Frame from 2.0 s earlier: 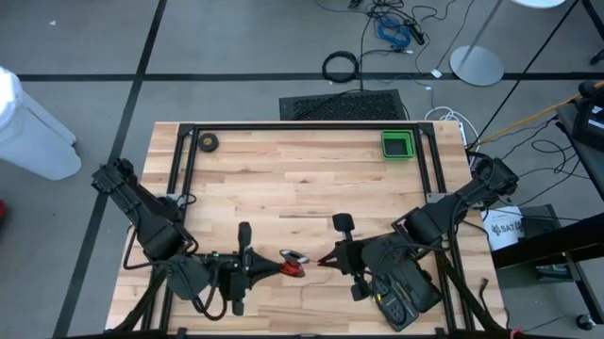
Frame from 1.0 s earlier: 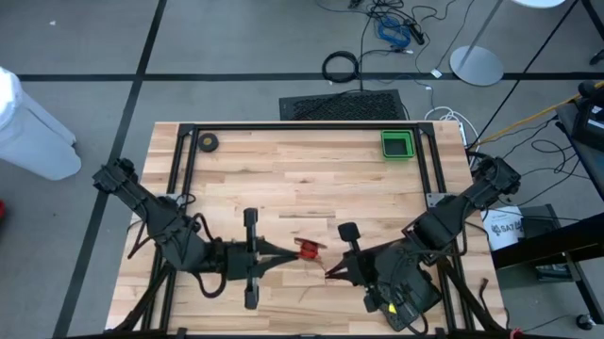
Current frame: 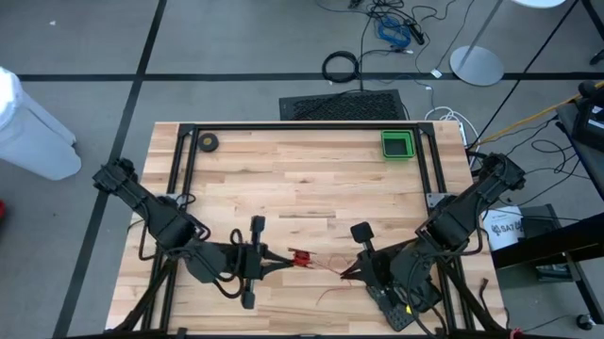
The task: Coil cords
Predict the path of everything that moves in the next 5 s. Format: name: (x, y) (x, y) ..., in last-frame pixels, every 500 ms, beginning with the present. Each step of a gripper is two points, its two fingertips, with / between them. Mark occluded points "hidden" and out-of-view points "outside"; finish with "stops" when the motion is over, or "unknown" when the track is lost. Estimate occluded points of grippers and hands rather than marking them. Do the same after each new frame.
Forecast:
spool of red wire: (301, 258) (309, 271) (311, 282) (307, 296) (303, 310) (297, 325) (301, 318) (308, 292) (311, 273) (312, 267) (313, 267)
robot's left gripper: (294, 261)/(294, 262) (302, 274)/(301, 275) (302, 286)/(301, 287) (296, 299)/(296, 299) (292, 311)/(292, 312) (286, 325)/(285, 325) (282, 333)/(282, 333) (303, 288)/(302, 288) (304, 278)/(304, 278) (306, 271)/(306, 272) (306, 271)/(306, 272)
robot's right gripper: (342, 277)/(342, 277) (330, 268)/(330, 268) (312, 263)/(312, 263) (301, 273)/(301, 273) (297, 282)/(297, 282) (293, 287)/(291, 285) (299, 278)/(294, 267) (317, 273)/(314, 258) (331, 269)/(330, 253) (327, 266)/(325, 251) (321, 264)/(320, 258)

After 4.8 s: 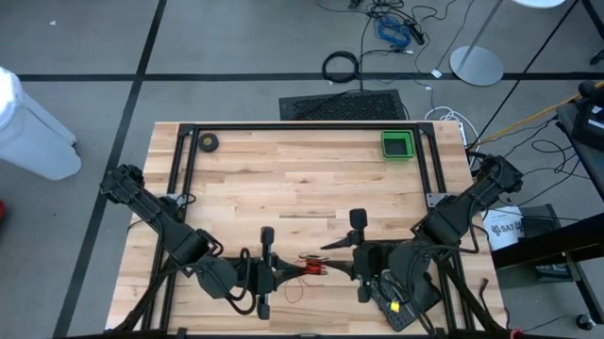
spool of red wire: (313, 266) (312, 268) (313, 264) (315, 255) (315, 253) (317, 254) (318, 251) (323, 256) (327, 262) stops
robot's left gripper: (306, 270)/(306, 271) (306, 271)/(306, 272) (294, 267)/(293, 282) (264, 262)/(268, 277) (274, 243)/(282, 254) (294, 251)/(303, 261) (315, 300)/(319, 314) (340, 296)/(343, 310) (296, 279)/(303, 291) (301, 260)/(309, 270) (309, 260)/(317, 270)
robot's right gripper: (322, 260)/(321, 248) (317, 257)/(317, 256) (317, 255)/(317, 255) (325, 246)/(325, 246) (323, 245)/(323, 245) (325, 245)/(325, 245) (325, 244)/(325, 244) (331, 249)/(331, 249) (332, 249)/(332, 249) (336, 256)/(336, 256) (336, 256)/(336, 256)

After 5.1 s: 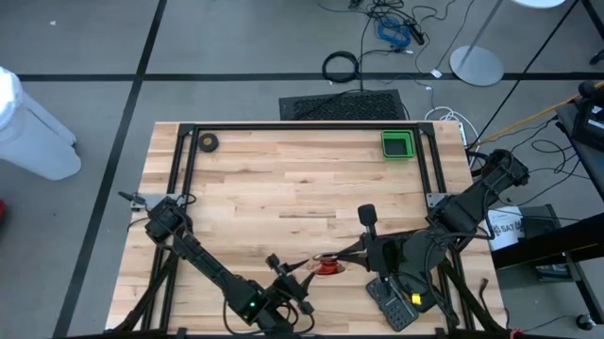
spool of red wire: (328, 265) (328, 265) (325, 263) (321, 261) (315, 255) (308, 246) (305, 244) (307, 231) (311, 224) (311, 227) (310, 233)
robot's left gripper: (309, 260)/(316, 271) (309, 262)/(313, 267) (311, 256)/(311, 256) (318, 247)/(318, 247) (335, 251)/(335, 251) (340, 253)/(340, 253) (343, 254)/(343, 254) (350, 268)/(350, 268) (355, 275)/(355, 275) (348, 299)/(348, 299) (335, 300)/(335, 300)
robot's right gripper: (336, 256)/(336, 256) (336, 256)/(336, 256) (335, 256)/(335, 256) (332, 254)/(332, 254) (324, 243)/(324, 243) (318, 243)/(318, 243) (315, 238)/(315, 238) (318, 219)/(318, 219) (320, 218)/(320, 218) (319, 223)/(319, 223) (317, 227)/(317, 227)

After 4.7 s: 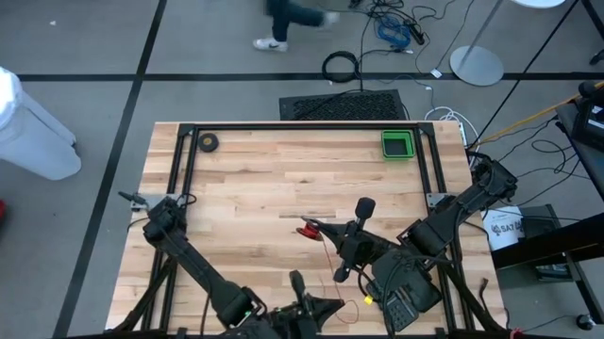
spool of red wire: (311, 229) (310, 236) (310, 263) (308, 264) (318, 271) (334, 285) (336, 289) (338, 298) stops
robot's left gripper: (344, 304)/(344, 304) (316, 288)/(316, 288) (295, 289)/(295, 289) (316, 289)/(316, 289) (293, 293)/(293, 293) (277, 317)/(277, 317) (276, 320)/(276, 320) (294, 314)/(294, 314) (313, 295)/(313, 295) (322, 289)/(322, 290) (320, 289)/(321, 296)
robot's right gripper: (319, 223)/(319, 223) (317, 231)/(317, 231) (315, 254)/(315, 254) (313, 256)/(313, 256) (323, 261)/(323, 261) (343, 276)/(343, 276) (343, 277)/(343, 277) (347, 290)/(347, 290) stops

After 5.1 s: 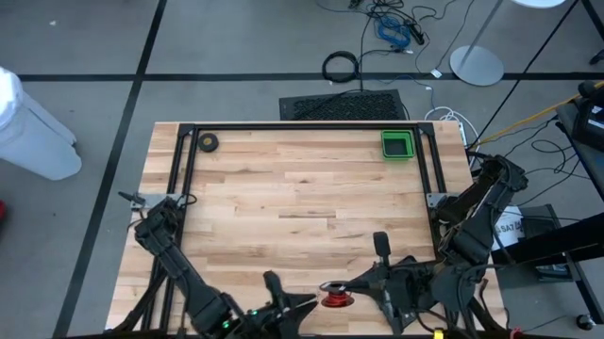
spool of red wire: (336, 296) (333, 293) (328, 296) (329, 296) (329, 297) (329, 298) (329, 298) (308, 313) (289, 322) (286, 321) (284, 319)
robot's left gripper: (317, 294)/(319, 301) (309, 294)/(311, 300) (310, 292)/(313, 298) (317, 298)/(319, 304) (319, 298)/(321, 305) (321, 303)/(321, 304) (321, 304)/(321, 305) (303, 319)/(303, 319) (279, 332)/(280, 332) (278, 330)/(278, 330) (277, 327)/(277, 328)
robot's right gripper: (345, 286)/(345, 286) (341, 284)/(341, 284) (336, 286)/(336, 286) (335, 286)/(335, 286) (335, 287)/(335, 287) (335, 287)/(335, 287) (342, 294)/(340, 287) (339, 276)/(338, 263) (316, 297)/(311, 285) (312, 305)/(305, 294) (276, 304)/(270, 290)

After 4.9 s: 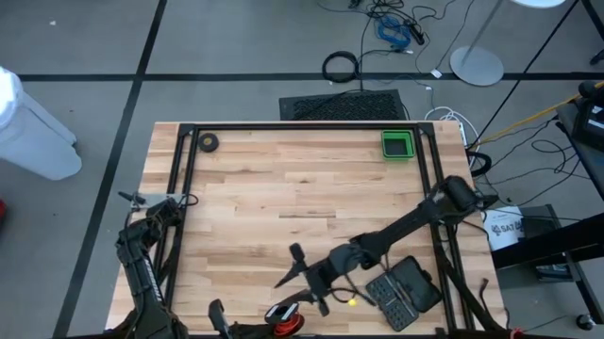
spool of red wire: (284, 319) (281, 322) (271, 331) (260, 334) (259, 332) (262, 329) (263, 328) stops
robot's left gripper: (277, 328)/(277, 328) (275, 329)/(275, 329) outside outside outside outside (256, 337)/(256, 337) (256, 337)/(256, 337) (260, 333)/(260, 333) (260, 333)/(260, 333) (279, 322)/(279, 322)
robot's right gripper: (282, 302)/(276, 289) (271, 301)/(269, 297) (281, 279)/(281, 279) (306, 254)/(306, 253) (309, 292)/(305, 284) (294, 323)/(286, 312) (279, 314)/(271, 298) (279, 315)/(271, 300) (277, 313)/(269, 296) (276, 312)/(269, 296) (265, 329)/(257, 314)

